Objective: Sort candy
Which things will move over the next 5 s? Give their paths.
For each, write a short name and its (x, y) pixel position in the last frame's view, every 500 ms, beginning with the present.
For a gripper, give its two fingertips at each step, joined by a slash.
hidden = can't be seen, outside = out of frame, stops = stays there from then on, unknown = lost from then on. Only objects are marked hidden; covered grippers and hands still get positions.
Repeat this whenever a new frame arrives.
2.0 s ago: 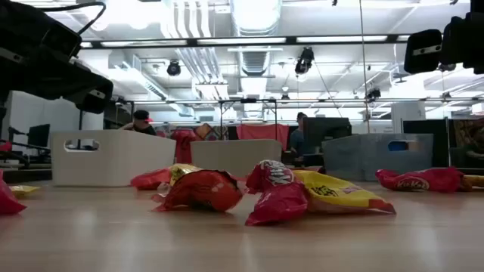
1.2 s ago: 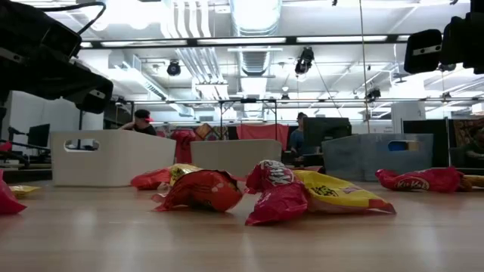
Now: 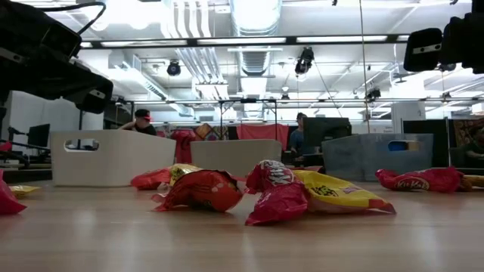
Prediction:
orange candy packet: (154, 179) (154, 179) (154, 179) (154, 179) (154, 179) (154, 179) (154, 179) (154, 179) (154, 175) (158, 158) (161, 115)
robot's left gripper: (98, 84)/(96, 83) (106, 72)/(104, 71) (122, 3)/(121, 1) (127, 10)/(126, 8) (168, 39)/(168, 38) (198, 80)/(198, 79) (179, 141)/(175, 140) (158, 162)/(154, 169) (159, 173)/(157, 180) (163, 162)/(163, 162) (165, 103)/(165, 103)
robot's right gripper: (462, 33)/(453, 35) (456, 35)/(449, 36) (399, 20)/(395, 24) (384, 43)/(382, 47) stops

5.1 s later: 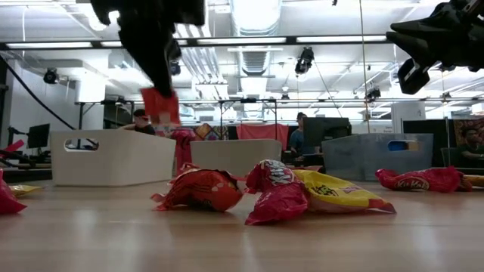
orange candy packet: (161, 107) (127, 123) hidden hidden hidden hidden hidden hidden hidden hidden hidden
red KitKat packet: (420, 180) (420, 180) (420, 180) (420, 180) (420, 180) (420, 180) (420, 180) (420, 180) (420, 180) (412, 170) (356, 114)
robot's left gripper: (166, 93)/(166, 93) (123, 112)/(123, 112) (118, 145)/(117, 145) (139, 130)/(138, 131) (185, 62)/(185, 58) (188, 56)/(189, 51) (186, 50)/(186, 46) (184, 54)/(184, 51) stops
robot's right gripper: (387, 42)/(384, 46) (386, 42)/(384, 46) (382, 44)/(381, 48) (382, 47)/(380, 51) (371, 78)/(370, 81) (396, 104)/(397, 106) (407, 114)/(408, 118) (425, 158)/(427, 161) (433, 185)/(432, 184) (431, 182)/(431, 182) (348, 108)/(349, 110)

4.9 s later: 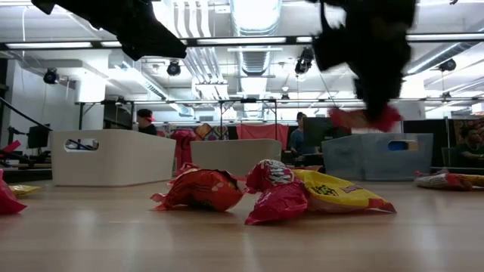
red KitKat packet: (365, 119) (293, 82) (347, 113) (370, 133) (375, 162) (376, 168) stops
robot's left gripper: (184, 54)/(184, 51) (184, 54)/(184, 50) (184, 55)/(184, 51) (183, 57)/(183, 53) (183, 57)/(183, 53) (183, 57)/(183, 53) (183, 57)/(183, 53) (183, 57)/(183, 52) (195, 74)/(196, 70) (203, 114)/(200, 111) (202, 153)/(191, 155)
robot's right gripper: (368, 121)/(368, 122) (295, 88)/(296, 89) (354, 113)/(355, 113) (375, 134)/(377, 134) (378, 158)/(379, 158) (376, 159)/(380, 159) (373, 155)/(380, 155) (363, 122)/(370, 125) (356, 90)/(360, 94) (364, 78)/(366, 82) (366, 70)/(367, 75)

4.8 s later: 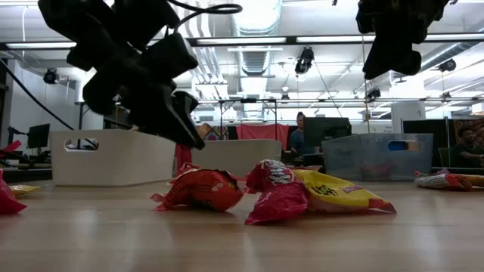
yellow and red Sour Patch packet: (191, 178) hidden hidden (211, 131) (217, 82) (228, 49) (233, 55) (236, 59) (233, 76) hidden hidden
robot's left gripper: (199, 146)/(191, 146) (200, 170)/(188, 177) (195, 180)/(189, 183) (195, 162)/(195, 162) (203, 57)/(203, 57) (217, 51)/(217, 51) (222, 54)/(222, 54) (220, 53)/(219, 47) (185, 63)/(183, 59) (159, 78)/(159, 77) (157, 81)/(157, 80)
robot's right gripper: (366, 71)/(367, 76) (362, 69)/(363, 74) (360, 77)/(361, 82) (349, 76)/(350, 81) (299, 49)/(297, 53) (259, 41)/(252, 49) (240, 47)/(235, 52) (236, 51)/(236, 51) (234, 75)/(234, 75) (237, 118)/(237, 118) (235, 141)/(235, 141)

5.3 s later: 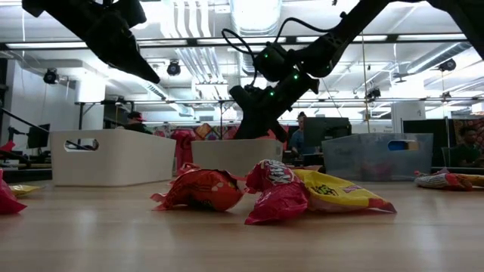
robot's left gripper: (157, 81)/(157, 80) (157, 81)/(157, 80) (157, 82)/(157, 81) (161, 63)/(159, 61) (149, 56)/(151, 51) (137, 82)/(141, 77) (140, 84)/(144, 79) (132, 97)/(134, 91) (21, 78)/(23, 68) outside outside
robot's right gripper: (236, 141)/(236, 141) (230, 133)/(235, 137) (232, 127)/(239, 131) (241, 90)/(242, 92) (260, 101)/(262, 104) (277, 118)/(278, 119) (273, 114)/(274, 115) (274, 120)/(275, 120) (292, 84)/(292, 85) (302, 94)/(302, 95) (301, 95)/(301, 96)

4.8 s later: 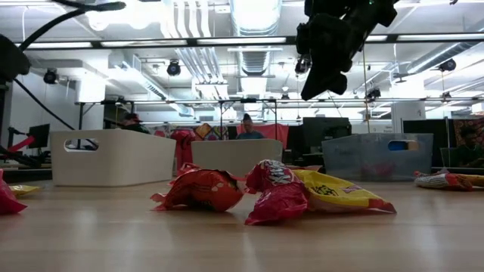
orange candy packet: hidden hidden hidden (2, 91) (131, 55) (125, 110) hidden hidden hidden hidden hidden
robot's left gripper: outside outside outside outside (137, 64)/(137, 64) (124, 123)/(125, 123) (120, 135)/(123, 136) (125, 129)/(131, 131) (174, 85)/(175, 84) (181, 65)/(180, 61) (183, 63)/(183, 59)
robot's right gripper: (303, 96)/(303, 98) (298, 93)/(299, 95) (299, 92)/(299, 94) (285, 86)/(285, 87) (266, 65)/(266, 67) (265, 64)/(265, 66) (269, 71)/(269, 73) (269, 70)/(269, 72) (291, 64)/(291, 67) (348, 67)/(346, 70) (354, 98)/(351, 100)

